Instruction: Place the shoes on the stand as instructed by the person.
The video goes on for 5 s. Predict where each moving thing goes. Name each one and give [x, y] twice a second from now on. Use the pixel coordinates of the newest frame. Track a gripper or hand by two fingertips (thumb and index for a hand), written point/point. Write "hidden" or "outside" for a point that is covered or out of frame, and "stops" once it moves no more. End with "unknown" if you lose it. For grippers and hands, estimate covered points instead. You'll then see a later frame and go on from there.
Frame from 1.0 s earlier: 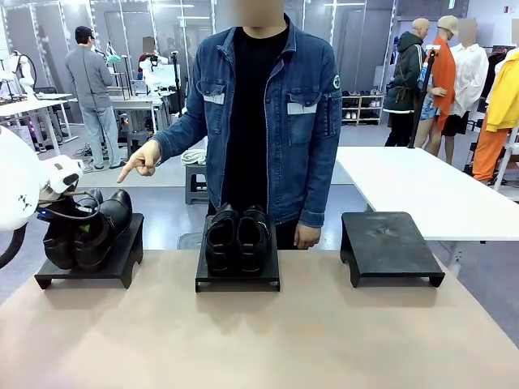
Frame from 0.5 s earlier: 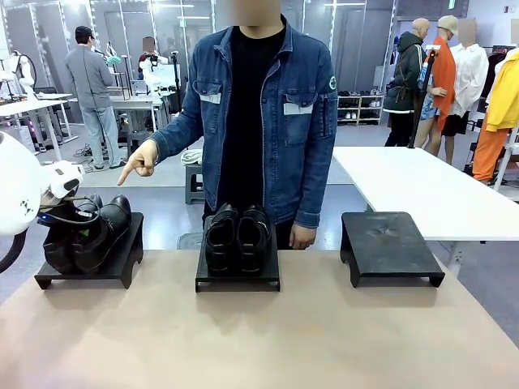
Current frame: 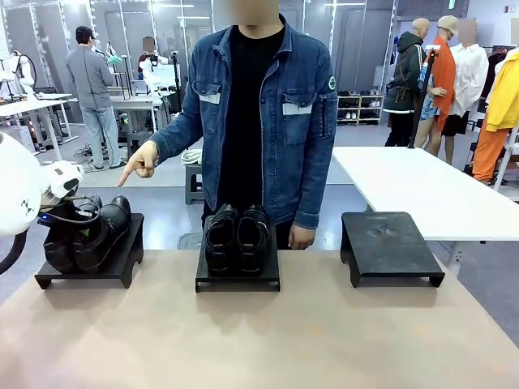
hand on the left: [148, 172]/[118, 186] [150, 172]/[124, 184] [153, 172]/[130, 182] [160, 176]/[142, 181] [187, 196]/[177, 196] [204, 228]/[203, 232] [202, 234]/[201, 238] stops
hand on the right: [289, 246]/[294, 249] [294, 246]/[298, 249] [299, 247]/[303, 250] [304, 248]/[308, 250] [308, 246]/[313, 249] stops
robot's left gripper: [85, 232]/[82, 232] [88, 231]/[84, 231] [100, 225]/[68, 226] [98, 221]/[67, 223] [98, 222]/[66, 223] [98, 222]/[66, 223] [98, 222]/[66, 223] [63, 212]/[31, 215] outside outside outside

